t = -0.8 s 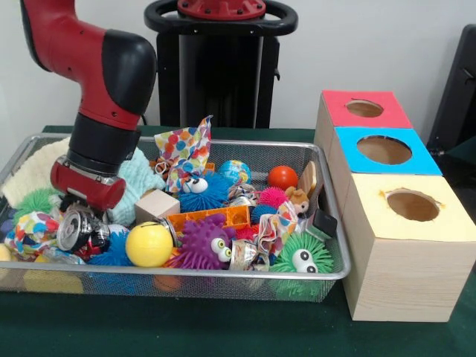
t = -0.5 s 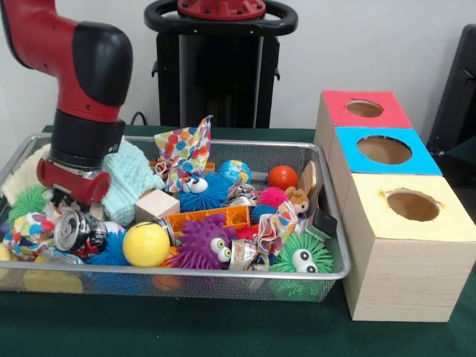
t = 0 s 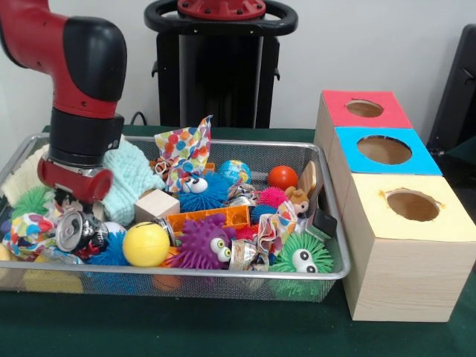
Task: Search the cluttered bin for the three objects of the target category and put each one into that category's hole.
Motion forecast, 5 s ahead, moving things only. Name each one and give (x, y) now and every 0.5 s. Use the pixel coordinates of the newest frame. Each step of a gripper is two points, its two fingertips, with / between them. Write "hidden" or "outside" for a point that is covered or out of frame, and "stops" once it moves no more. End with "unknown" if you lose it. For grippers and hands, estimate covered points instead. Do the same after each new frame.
crumpled polka-dot wrapper: (31, 234) (33, 231) (36, 229) (39, 226) (45, 221) (48, 216) (50, 212) stops
light blue knitted cloth: (126, 179) (127, 180) (128, 179) (129, 178) (132, 174) (134, 171) (133, 169) stops
cream knitted cloth: (41, 172) (42, 171) (43, 169) (45, 168) (48, 166) (50, 163) (49, 162) stops
white baseball: (110, 238) (113, 236) (115, 234) (117, 232) (120, 228) stops
polka-dot wrapper: (184, 152) (184, 152) (185, 152) (187, 152) (192, 152) stops
small green spiky ball: (33, 204) (35, 204) (37, 204) (40, 203) (44, 202) (45, 201) (44, 200) stops
gripper: (77, 240)/(56, 231) (80, 240)/(58, 231) (89, 241)/(65, 234) (93, 240)/(68, 236) (100, 235)/(74, 232) (104, 229)/(77, 228) (103, 226)/(77, 225) (101, 222)/(75, 222) (100, 220)/(74, 221) (100, 220)/(73, 221) (105, 222)/(79, 223)

